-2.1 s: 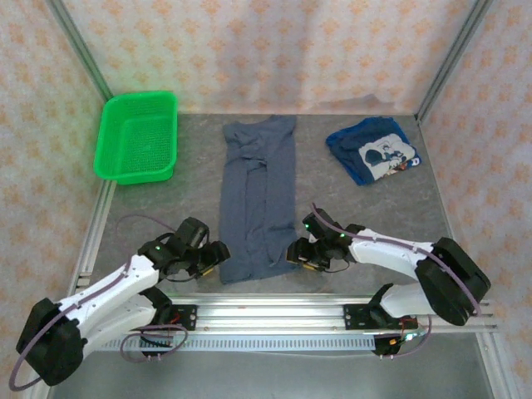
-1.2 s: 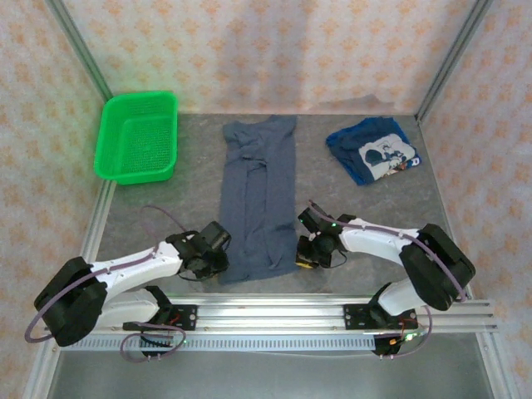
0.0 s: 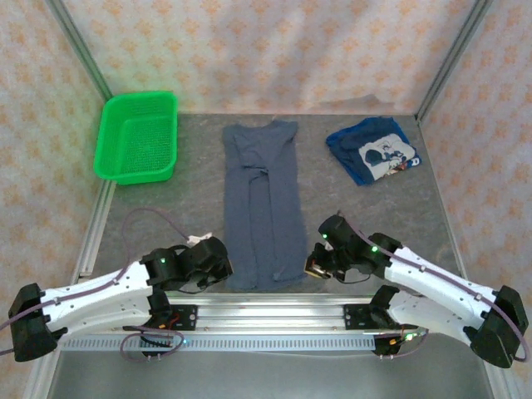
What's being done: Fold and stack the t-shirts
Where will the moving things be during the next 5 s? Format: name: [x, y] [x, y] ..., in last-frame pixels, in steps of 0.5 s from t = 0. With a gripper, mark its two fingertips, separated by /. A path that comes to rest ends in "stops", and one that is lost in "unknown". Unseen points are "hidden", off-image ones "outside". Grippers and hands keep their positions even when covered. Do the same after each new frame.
plain slate-blue t-shirt: [263, 208] [261, 184] [260, 176] [260, 173] stops
robot's left gripper: [229, 269]/[229, 269] [222, 225]/[222, 225] [225, 184]/[225, 184] [229, 173]/[229, 173] [225, 162]/[237, 152] [212, 171]/[218, 167] [232, 187]/[233, 187] [220, 158]/[232, 148] [204, 214]/[221, 200] [215, 219]/[227, 205] [220, 218]/[225, 211]
robot's right gripper: [307, 270]/[307, 270] [293, 220]/[293, 220] [295, 188]/[295, 188] [295, 177]/[295, 177] [291, 156]/[300, 163] [290, 176]/[292, 177] [276, 176]/[276, 176] [286, 156]/[294, 166] [299, 205]/[314, 220] [286, 213]/[296, 226] [283, 208]/[285, 211]

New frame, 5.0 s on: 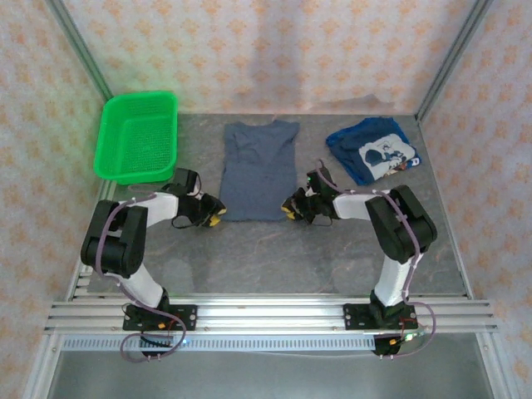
plain slate-blue t-shirt: [259, 172] [260, 179] [260, 186] [260, 194] [260, 191] [259, 185] [259, 185] [259, 185] [259, 184] [258, 184] [252, 184]
robot's left gripper: [220, 217]/[225, 211] [224, 223]/[224, 223] [212, 251]/[212, 251] [217, 191]/[218, 191] [221, 168]/[221, 168] [212, 144]/[225, 131] [216, 156]/[226, 148] [225, 170]/[234, 163] [200, 119]/[223, 104] [166, 157]/[194, 144] [155, 177]/[185, 164]
robot's right gripper: [283, 208]/[285, 211] [289, 221]/[290, 221] [293, 247]/[293, 248] [293, 189]/[294, 190] [291, 171]/[292, 172] [295, 148]/[304, 159] [288, 152]/[292, 157] [285, 162]/[288, 165] [293, 142]/[311, 154] [288, 175]/[308, 182] [271, 174]/[289, 179]

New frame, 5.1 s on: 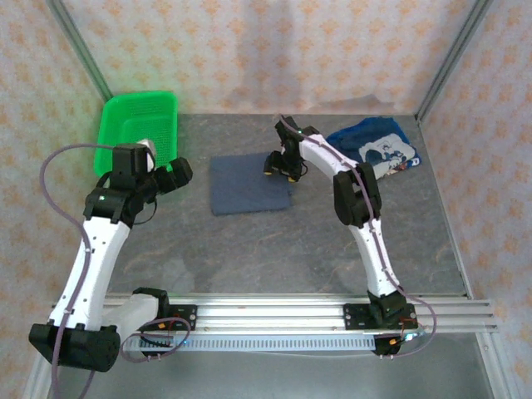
plain slate-blue t-shirt: [250, 184] [255, 183] [291, 164] [316, 153] [329, 147] [347, 143] [360, 143] [365, 143] stops
robot's left gripper: [155, 181]/[185, 168] [155, 191]/[184, 178] [156, 191]/[185, 178] [160, 195]/[188, 182] [158, 198]/[187, 185] [157, 199]/[185, 187] [155, 205]/[185, 193] [156, 212]/[186, 201] [145, 206]/[175, 194] [144, 204]/[173, 194] [157, 193]/[186, 189]
robot's right gripper: [269, 174]/[286, 179] [281, 177]/[284, 178] [300, 149]/[301, 149] [327, 124]/[327, 124] [341, 118]/[341, 117] [362, 112]/[363, 112] [385, 115]/[385, 114] [401, 114]/[428, 115] [390, 174]/[422, 186] [381, 192]/[407, 206] [366, 186]/[393, 196]

